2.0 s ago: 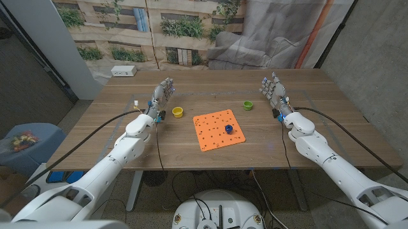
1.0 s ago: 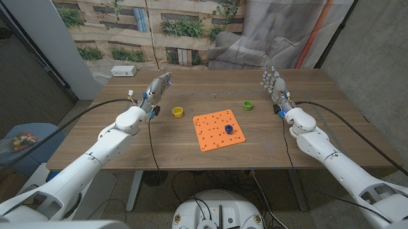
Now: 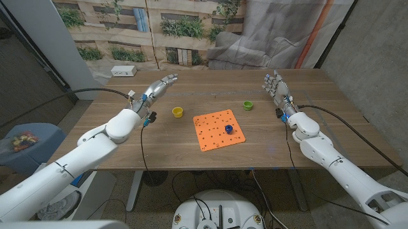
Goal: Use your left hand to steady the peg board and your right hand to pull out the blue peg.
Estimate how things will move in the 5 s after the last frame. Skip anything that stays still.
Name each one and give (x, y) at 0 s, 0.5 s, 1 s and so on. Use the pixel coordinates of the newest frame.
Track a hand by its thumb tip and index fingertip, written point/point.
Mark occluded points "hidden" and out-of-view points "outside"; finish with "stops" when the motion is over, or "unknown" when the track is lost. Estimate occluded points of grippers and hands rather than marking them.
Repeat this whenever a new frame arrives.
left robot hand: (177, 79)/(177, 74) (186, 87)/(185, 80) (193, 97)/(192, 87) (198, 108)/(199, 95) (202, 119)/(205, 105) (203, 129)/(208, 114) (204, 136)/(211, 122) (206, 142)/(213, 130) (207, 147)/(214, 134) stops
right robot hand: (275, 71)/(267, 75) (275, 72)/(268, 76) (276, 73)/(268, 77) (276, 73)/(270, 77) (277, 73)/(271, 76) (278, 73)/(272, 76) (278, 73)/(272, 76) (279, 73)/(272, 76) (279, 74)/(272, 77) (277, 75)/(271, 78) (271, 79)/(267, 77)

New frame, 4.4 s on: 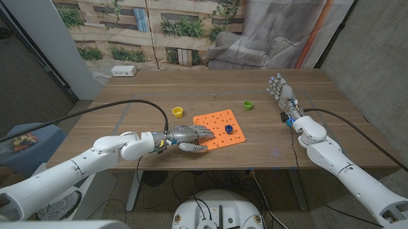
right robot hand: (279, 74)/(272, 78) (272, 78)/(268, 77) (266, 83)/(263, 77) (259, 87)/(259, 76) (257, 88)/(258, 79) (255, 90)/(256, 82) (250, 99)/(249, 88) (247, 110)/(244, 95) (245, 119)/(239, 102) (244, 123)/(236, 107) (239, 128)/(234, 111)

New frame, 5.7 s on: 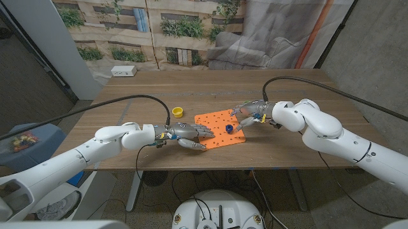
right robot hand: (235, 132)/(231, 115) (232, 133)/(229, 118) (232, 134)/(228, 120) (231, 134)/(228, 123) (230, 134)/(228, 124) (230, 134)/(228, 125) (230, 134)/(227, 125) (230, 134)/(227, 125) (231, 132)/(228, 124) stops

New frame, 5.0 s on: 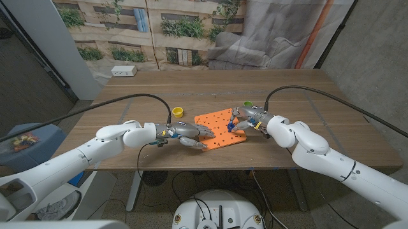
blue peg: (231, 127) (231, 126) (231, 125) (232, 123) (234, 120) (237, 115) (241, 111) (247, 107) (255, 105) (262, 105) (266, 106)
right robot hand: (233, 130)/(231, 122) (232, 130)/(230, 122) (232, 128)/(231, 121) (233, 126)/(232, 119) (235, 123)/(234, 115) (239, 118)/(238, 111) (243, 113)/(242, 106) (249, 110)/(248, 102) (256, 108)/(255, 100) (263, 107)/(263, 100) (267, 108)/(268, 101)

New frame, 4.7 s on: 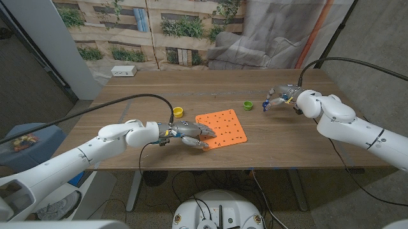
blue peg: (265, 105) (267, 107) (269, 108) (267, 110) (265, 112) (263, 113) (262, 114) (262, 116) (264, 118) (269, 120) (273, 120)
left robot hand: (208, 146)/(216, 136) (208, 144)/(215, 134) (208, 142)/(215, 133) (208, 139)/(214, 131) (207, 137)/(214, 128) (207, 135)/(214, 126) (207, 131)/(213, 122) (207, 125)/(210, 115) (206, 118)/(208, 108) (202, 111)/(202, 99) (196, 102)/(194, 91)
right robot hand: (266, 107)/(266, 100) (268, 109)/(269, 102) (270, 110)/(271, 103) (267, 111)/(268, 104) (263, 112)/(264, 106) (259, 112)/(262, 106) (258, 111)/(262, 104) (259, 107)/(261, 97) (260, 101)/(261, 90) (257, 95)/(261, 85) (255, 87)/(262, 78)

